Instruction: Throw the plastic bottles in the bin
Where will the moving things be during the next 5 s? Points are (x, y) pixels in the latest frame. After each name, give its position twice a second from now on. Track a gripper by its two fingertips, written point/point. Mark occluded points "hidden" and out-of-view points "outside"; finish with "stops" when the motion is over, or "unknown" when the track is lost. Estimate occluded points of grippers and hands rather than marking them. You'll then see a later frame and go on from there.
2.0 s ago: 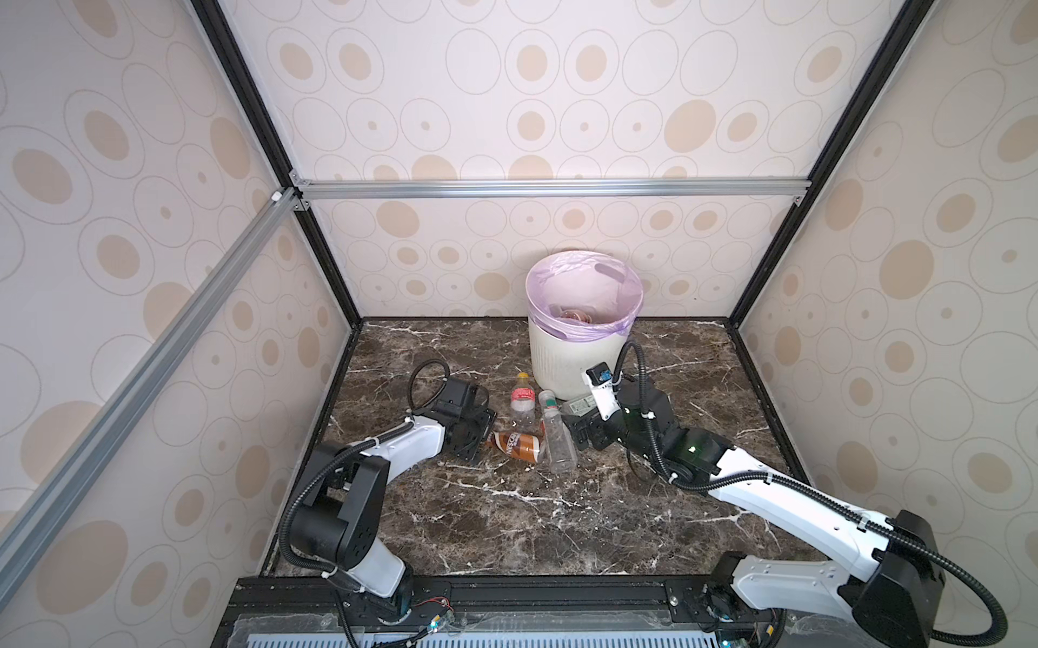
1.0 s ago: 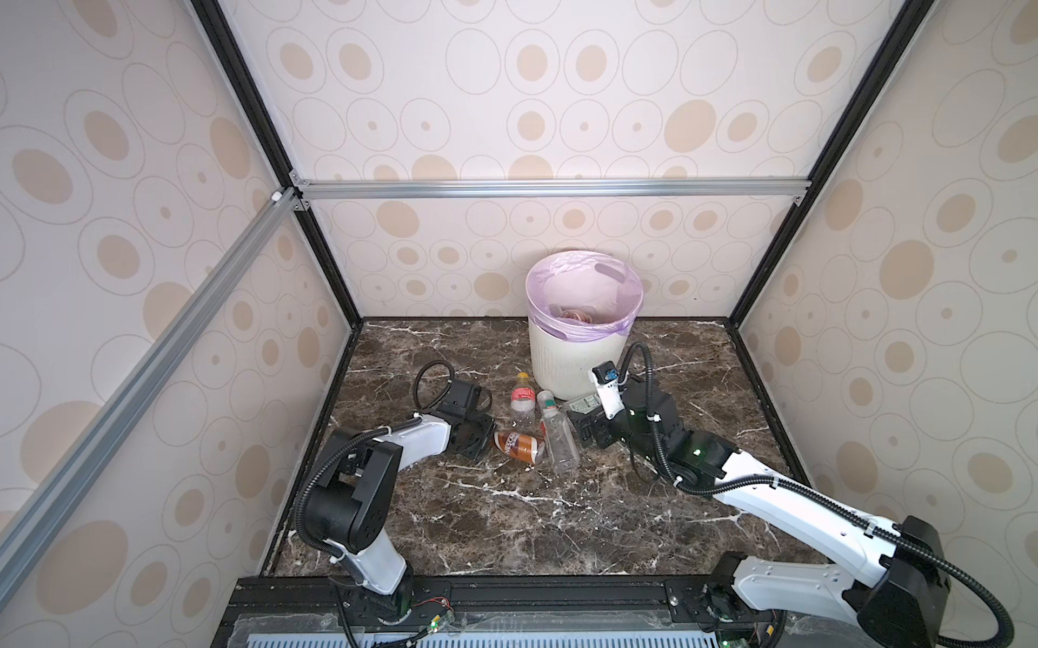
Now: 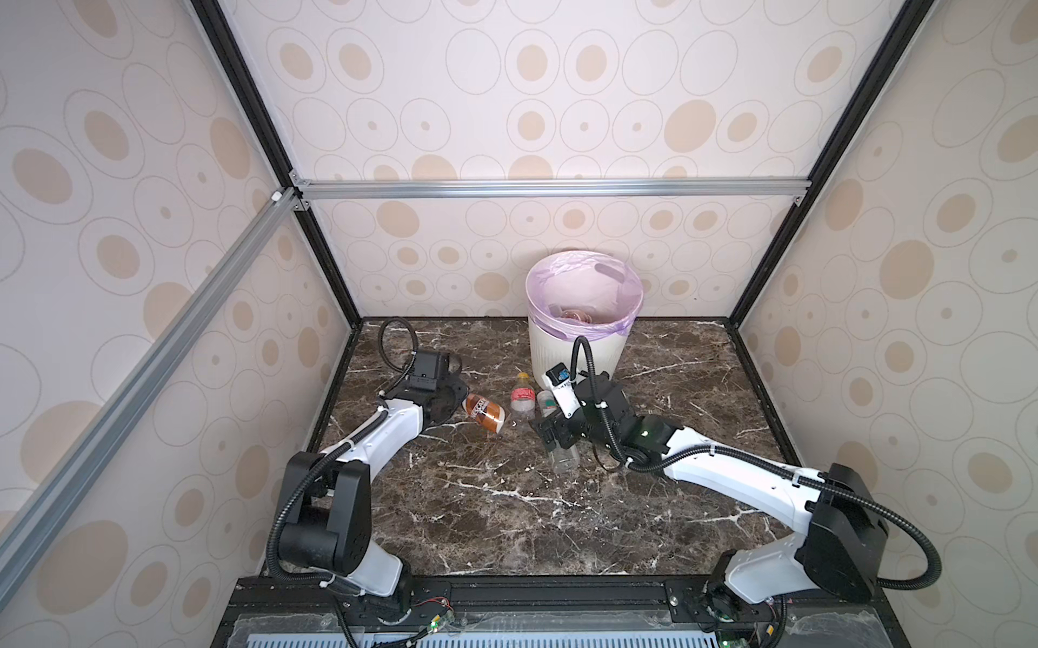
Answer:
brown drink bottle: (482, 411) (487, 397) (487, 384) (485, 383) (490, 389) (496, 399) (504, 373) (519, 352) (542, 335) (565, 318) (583, 309)
robot's left gripper: (452, 400)/(461, 388) (460, 372)/(471, 364) (462, 364)/(473, 356) (461, 366)/(473, 358) (451, 369)/(469, 355) (442, 380)/(471, 357) (435, 374)/(464, 352) (438, 342)/(469, 325) (452, 312)/(481, 301) stops
robot's right gripper: (530, 422)/(564, 397) (497, 402)/(529, 378) (476, 400)/(506, 378) (474, 394)/(491, 381) (481, 406)/(498, 394) (493, 416)/(510, 405) (499, 397)/(516, 384) (524, 324)/(545, 312) (642, 210)/(677, 202) (578, 254)/(626, 245) (588, 243)/(639, 234)

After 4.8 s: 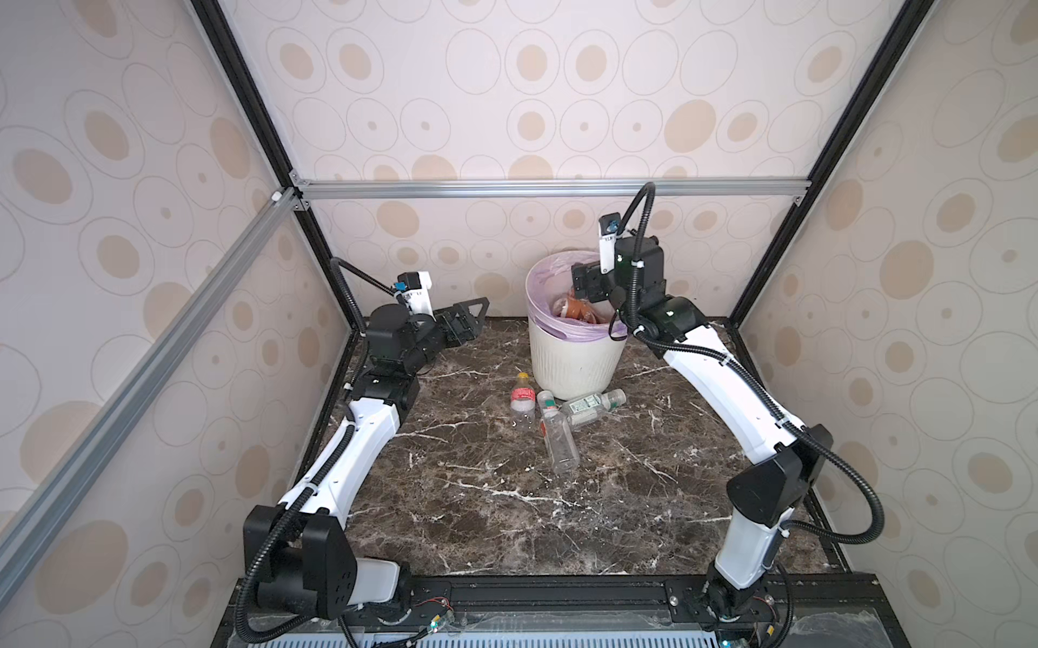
red-label bottle with yellow cap: (522, 402) (522, 402) (522, 402) (522, 402) (523, 401) (525, 399) (527, 399) (522, 400) (515, 395) (511, 383) (508, 376)
robot's left gripper: (455, 309)/(485, 301) (456, 312)/(486, 304) (463, 328)/(492, 317) (491, 375)/(526, 369) (498, 406)/(533, 401) (498, 412)/(533, 407) (501, 411)/(532, 406) (507, 412)/(527, 408) (502, 413)/(522, 409) (505, 401)/(525, 399) (504, 390)/(524, 390)
robot's right gripper: (577, 265)/(624, 254) (588, 244)/(639, 235) (595, 270)/(645, 260) (611, 361)/(657, 349) (590, 421)/(629, 407) (568, 432)/(605, 418) (570, 433)/(607, 420) (570, 432)/(608, 419) (570, 430)/(608, 419) (540, 372)/(579, 368) (515, 360)/(553, 358)

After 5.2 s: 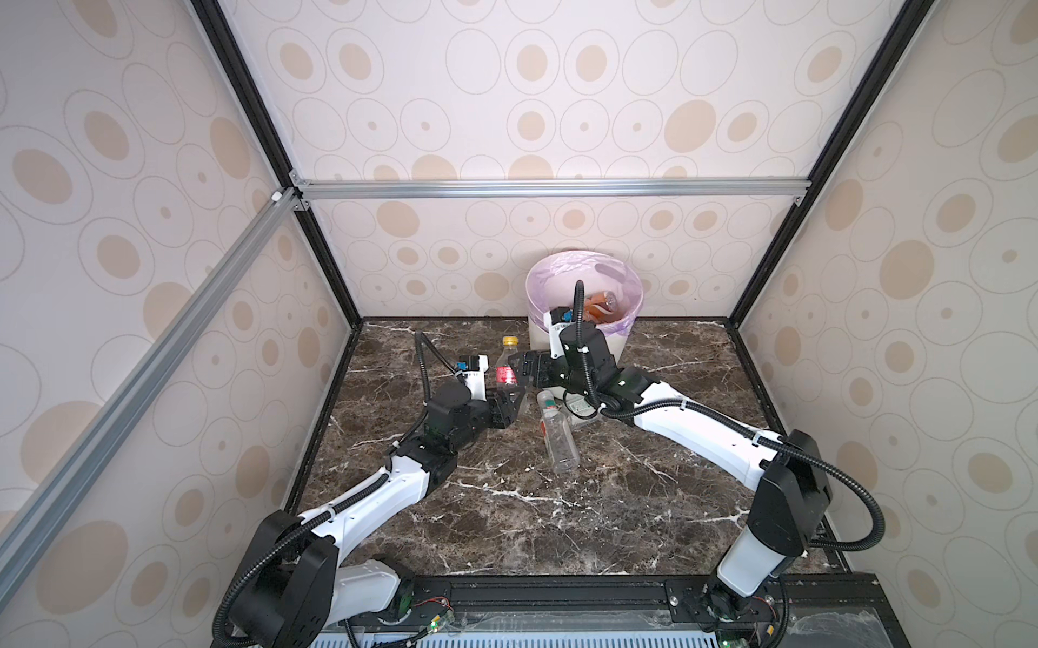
red-label bottle with yellow cap: (508, 374) (507, 375) (506, 375) (508, 376) (528, 358) (565, 318) (678, 234) (684, 237) (592, 293) (581, 290) (581, 290)
robot's left gripper: (504, 390)/(524, 390) (503, 393)/(523, 393) (502, 393)/(523, 393) (497, 393)/(524, 393) (485, 391)/(522, 390) (480, 367)/(521, 366) stops
robot's right gripper: (509, 360)/(545, 358) (500, 363)/(527, 362) (496, 365)/(517, 365) (500, 365)/(521, 364) (518, 348)/(539, 346) (549, 305)/(574, 301) (669, 216)/(705, 217) (695, 196)/(730, 202) (602, 237)/(649, 242) (611, 228)/(659, 234) (611, 243)/(658, 247)

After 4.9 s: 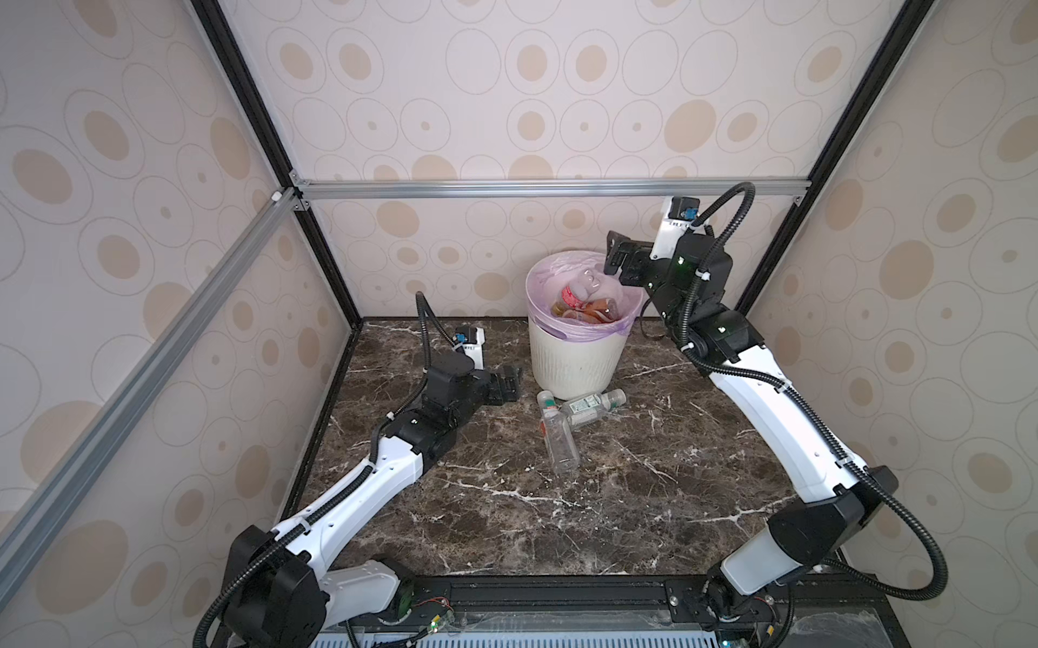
tall clear bottle with green band: (558, 431) (558, 431) (556, 431) (554, 432) (548, 430) (537, 422) (525, 415) (520, 412) (517, 411) (516, 411) (516, 392)
robot's left gripper: (482, 366)/(523, 367) (501, 404)/(538, 399) (534, 438)/(571, 438) (539, 442)/(573, 444) (525, 454)/(553, 456) (524, 440)/(549, 442) (511, 443)/(535, 442) (513, 439)/(536, 438) (511, 440)/(534, 439) (509, 440)/(535, 439) (498, 439)/(533, 437)
robot's right gripper: (610, 234)/(658, 239) (627, 315)/(675, 313) (625, 393)/(668, 387) (625, 394)/(668, 389) (628, 394)/(670, 391) (611, 398)/(649, 395) (565, 399)/(596, 399) (525, 397)/(554, 399) (509, 397)/(533, 401) (508, 399)/(524, 402) (507, 384)/(525, 385)

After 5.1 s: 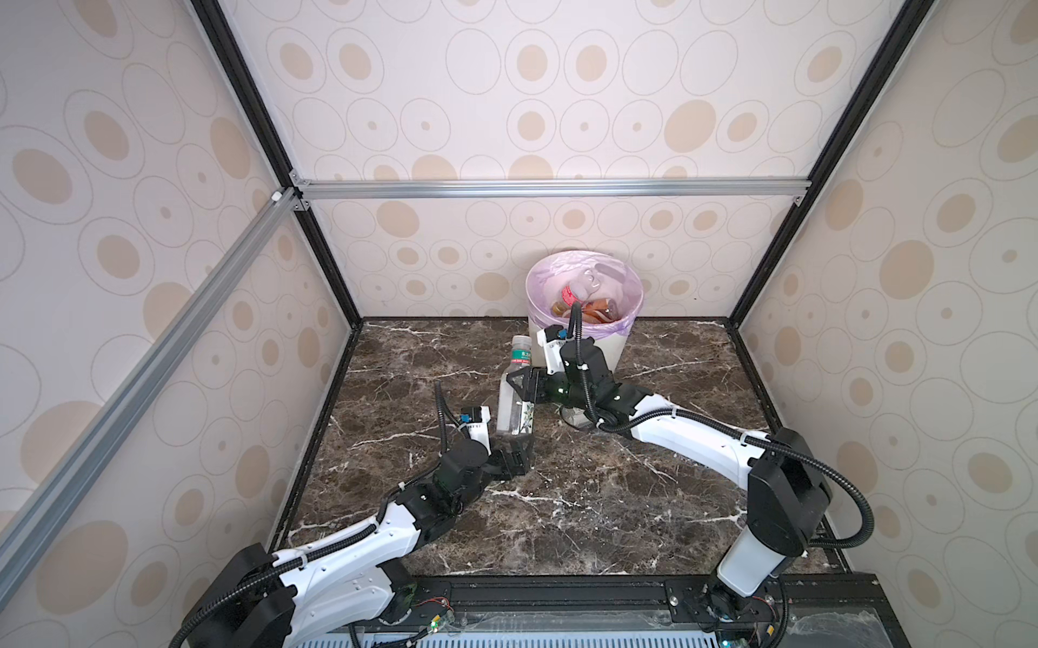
tall clear bottle with green band: (516, 387) (543, 335) (607, 273) (672, 212) (609, 272) (590, 295) (585, 297) stops
robot's left gripper: (495, 440)/(531, 437) (497, 418)/(532, 416) (516, 385)/(551, 384) (515, 383)/(551, 383) (510, 382)/(546, 382) (508, 381)/(545, 382) (507, 380)/(544, 381) (510, 390)/(547, 389) (518, 404)/(555, 403) (539, 426)/(575, 429) (563, 408)/(599, 414)
robot's right gripper: (508, 378)/(526, 377) (535, 326)/(558, 319) (596, 264)/(627, 257) (671, 205)/(708, 206) (575, 253)/(621, 253) (585, 238)/(633, 240) (585, 242)/(633, 244) (603, 266)/(652, 266) (640, 333)/(689, 335) (649, 398)/(692, 407) (657, 400)/(695, 415)

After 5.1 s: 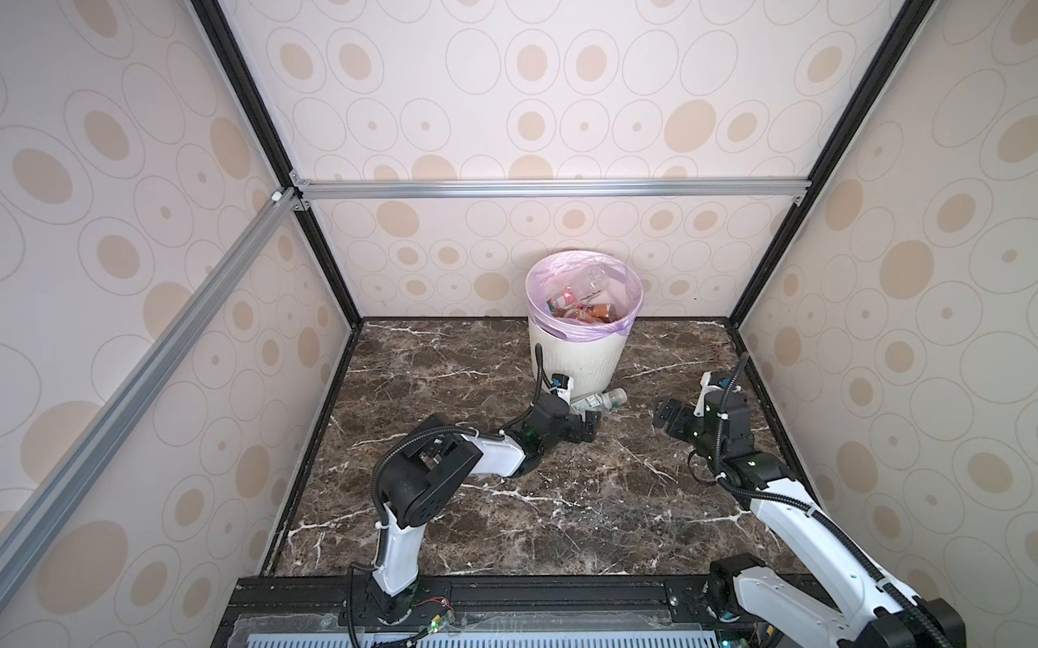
small clear bottle with white label: (594, 405) (603, 407) (605, 410) (605, 410) (607, 410) (612, 413) (581, 426) (565, 433) (562, 434) stops
robot's left gripper: (565, 408)/(600, 415) (581, 414)/(615, 422) (589, 424)/(623, 433) (564, 421)/(599, 427) (534, 420)/(568, 423) (525, 418)/(560, 420) (508, 422)/(541, 419) (489, 427)/(523, 421) (503, 434)/(537, 427) (496, 425)/(529, 416) (496, 431)/(530, 423)
robot's right gripper: (657, 400)/(695, 415) (658, 400)/(696, 415) (661, 402)/(699, 418) (624, 413)/(657, 427) (591, 405)/(625, 414) (601, 417)/(621, 423) (572, 441)/(595, 442) (549, 440)/(585, 440) (584, 436)/(621, 437) (552, 453)/(586, 452) (557, 444)/(590, 442)

